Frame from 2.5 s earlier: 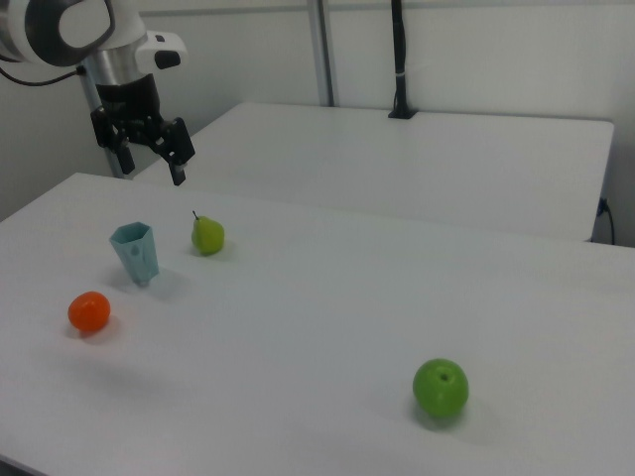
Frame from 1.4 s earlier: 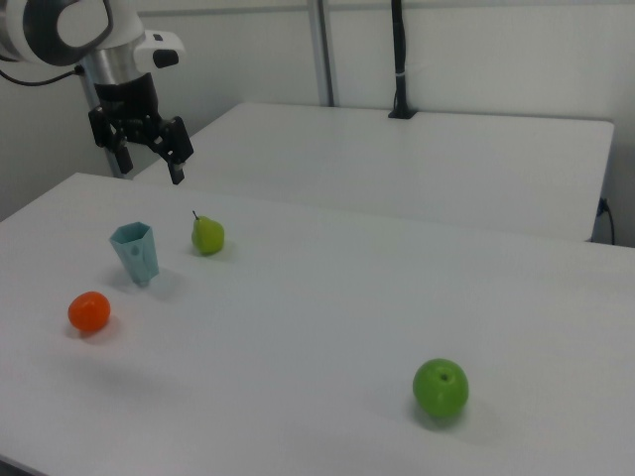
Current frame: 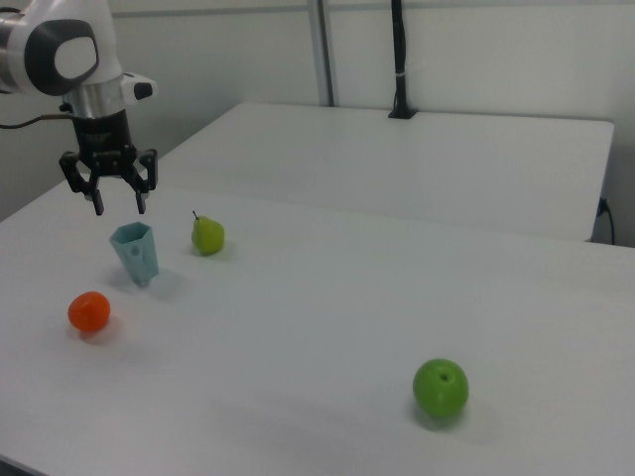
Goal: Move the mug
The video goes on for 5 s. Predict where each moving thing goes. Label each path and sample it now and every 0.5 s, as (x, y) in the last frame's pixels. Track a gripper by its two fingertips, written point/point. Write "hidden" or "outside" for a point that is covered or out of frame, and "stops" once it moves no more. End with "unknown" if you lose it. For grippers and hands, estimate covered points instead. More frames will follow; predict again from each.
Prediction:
light blue hexagonal mug: (136, 254) (136, 254) (136, 254) (136, 254) (137, 253) (138, 253) (139, 251) (141, 248) (143, 241) (145, 216) (147, 192)
gripper: (142, 212)/(103, 213) (144, 219)/(110, 222) (147, 238)/(114, 243) (151, 250)/(119, 256) (155, 260)/(126, 267) (151, 267)/(133, 270) (147, 267)/(137, 269) (147, 266)/(137, 269) (148, 261)/(138, 264) (144, 239)/(133, 241) (136, 197)/(124, 199)

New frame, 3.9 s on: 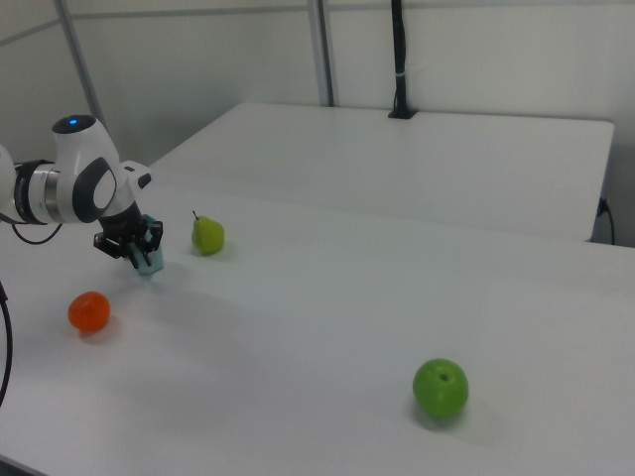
light blue hexagonal mug: (143, 245) (145, 220) (146, 196) (149, 175) (184, 232) (214, 287) (227, 329) (233, 330) (239, 330) stops
gripper: (149, 263)/(138, 266) (146, 245)/(135, 247) (137, 205)/(126, 207) (144, 192)/(131, 193) (183, 238)/(169, 237) (204, 312)/(191, 309) (218, 355)/(205, 353) (233, 359)/(221, 357) (237, 370)/(211, 366) (223, 337)/(178, 326) (183, 236)/(136, 223)

